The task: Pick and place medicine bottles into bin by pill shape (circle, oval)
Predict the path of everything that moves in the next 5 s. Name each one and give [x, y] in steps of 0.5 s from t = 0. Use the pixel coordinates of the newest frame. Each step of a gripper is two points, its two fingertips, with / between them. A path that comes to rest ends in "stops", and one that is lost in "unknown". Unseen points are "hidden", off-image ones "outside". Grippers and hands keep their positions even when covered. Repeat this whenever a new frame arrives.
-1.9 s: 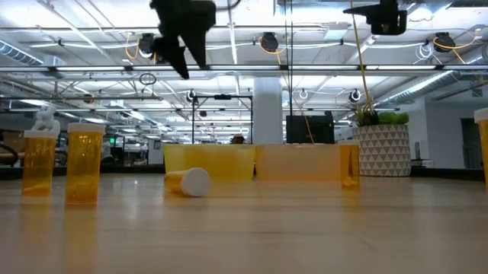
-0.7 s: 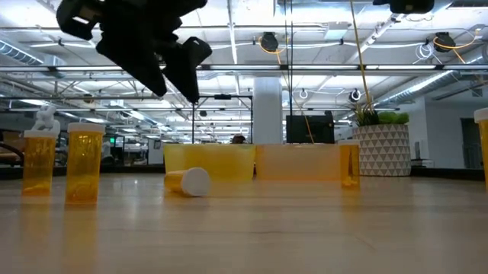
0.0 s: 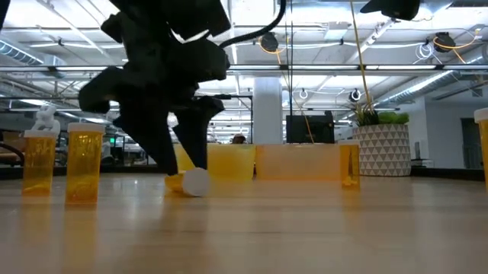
amber pill bottle with white cap: [187, 182] [199, 182] [200, 182] [201, 182] [236, 112] hidden hidden hidden hidden hidden hidden
robot's left gripper: [203, 168]/[175, 172] [206, 174]/[179, 178] [203, 182]/[174, 187] [195, 189]/[179, 191] [225, 126]/[220, 124] [253, 1]/outside outside outside stops
robot's right gripper: outside/[361, 21] outside/[359, 23] outside/[353, 28] outside/[353, 27] outside/[324, 10] outside outside outside outside outside outside

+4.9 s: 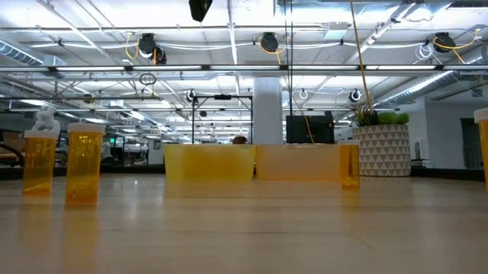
amber pill bottle with white cap: hidden hidden hidden hidden hidden [274, 38] [286, 78] [297, 119] [303, 143] hidden hidden
robot's left gripper: outside outside outside outside [237, 3]/outside [205, 40]/[215, 15] [189, 55]/[202, 33] [187, 57]/[201, 35] [186, 59]/[199, 39] stops
robot's right gripper: outside outside outside outside outside [273, 37]/[277, 46] [296, 85]/[299, 89] [300, 131]/[303, 132] [300, 150]/[303, 151] [308, 166]/[312, 167] [306, 168]/[312, 168]

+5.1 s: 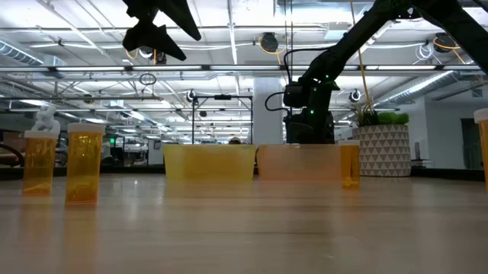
robot's left gripper: [186, 60]/[200, 41] [187, 62]/[201, 45] [147, 70]/[156, 48] [86, 63]/[64, 30] [42, 113]/outside [67, 129]/[21, 121] [71, 144]/[26, 140] [68, 150]/[26, 147] [60, 150]/[26, 148] [59, 150]/[25, 148] [55, 149]/[28, 146]
robot's right gripper: [306, 168]/[312, 168] [301, 147]/[312, 149] [297, 87]/[307, 96] [292, 18]/[302, 41] outside/[301, 12] outside/[302, 7] outside/[300, 11] stops

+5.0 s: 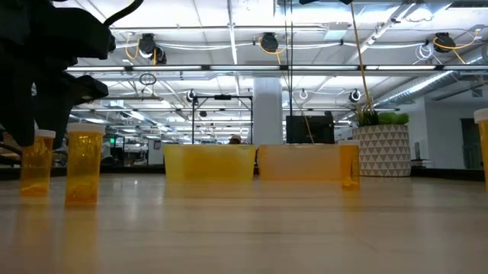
amber pill bottle with white cap: [37, 162] [86, 170] [99, 180] [99, 180] [93, 180] [64, 180] [59, 180] [60, 180] [63, 180] [70, 181] [82, 181]
robot's left gripper: [55, 149]/[28, 146] [70, 119]/[54, 115] [96, 122]/[75, 117] [104, 159]/[113, 150] [108, 168]/[133, 155] [105, 191]/[127, 181] [99, 164]/[116, 156] [114, 119]/[88, 109] [102, 137]/[64, 138] [95, 174]/[55, 175] [111, 186]/[72, 189]
robot's right gripper: outside/[300, 12] outside/[300, 12] outside/[306, 17] outside/[313, 17] outside/[309, 18] outside/[306, 22] [298, 6]/[306, 32] [294, 2]/[301, 33] stops

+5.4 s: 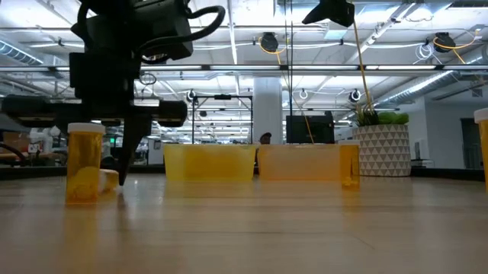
amber pill bottle with white cap: [95, 181] [130, 163] [165, 145] [200, 127] [244, 42] hidden hidden hidden [262, 10] [262, 15] [262, 16]
robot's left gripper: [118, 184]/[91, 186] [126, 183]/[103, 184] [147, 178]/[125, 179] [193, 142]/[180, 141] [248, 52]/[248, 44] outside outside [263, 5]/outside [261, 24]/[264, 16] [260, 31]/[262, 24] [259, 34]/[261, 27]
robot's right gripper: outside/[303, 32] outside/[303, 32] outside/[303, 32] outside/[303, 31] outside/[308, 5] outside outside outside outside/[268, 11] [260, 10]/[263, 30] [259, 14]/[261, 29]

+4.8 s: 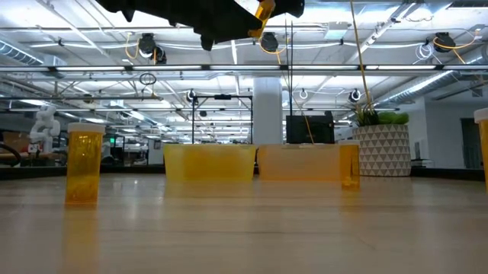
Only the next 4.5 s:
amber pill bottle with white cap: [262, 16] [262, 17] [262, 17] [262, 17] [262, 17] [262, 17] [263, 20] [266, 32] [279, 65] [282, 87]
robot's left gripper: [259, 32]/[262, 26] [259, 34]/[262, 27] [259, 33]/[262, 27] [259, 33]/[262, 27] [259, 33]/[262, 27] [259, 33]/[262, 27] [258, 37]/[261, 29] [248, 51]/[260, 37] [246, 55]/[259, 33] [243, 52]/[258, 23]
robot's right gripper: [258, 13]/[261, 29] [259, 15]/[261, 28] [259, 15]/[261, 28] [259, 16]/[261, 28] [259, 17]/[261, 27] [259, 17]/[261, 27] [259, 21]/[261, 30] [263, 30]/[265, 38] [276, 63]/[278, 67] [277, 108]/[279, 108]

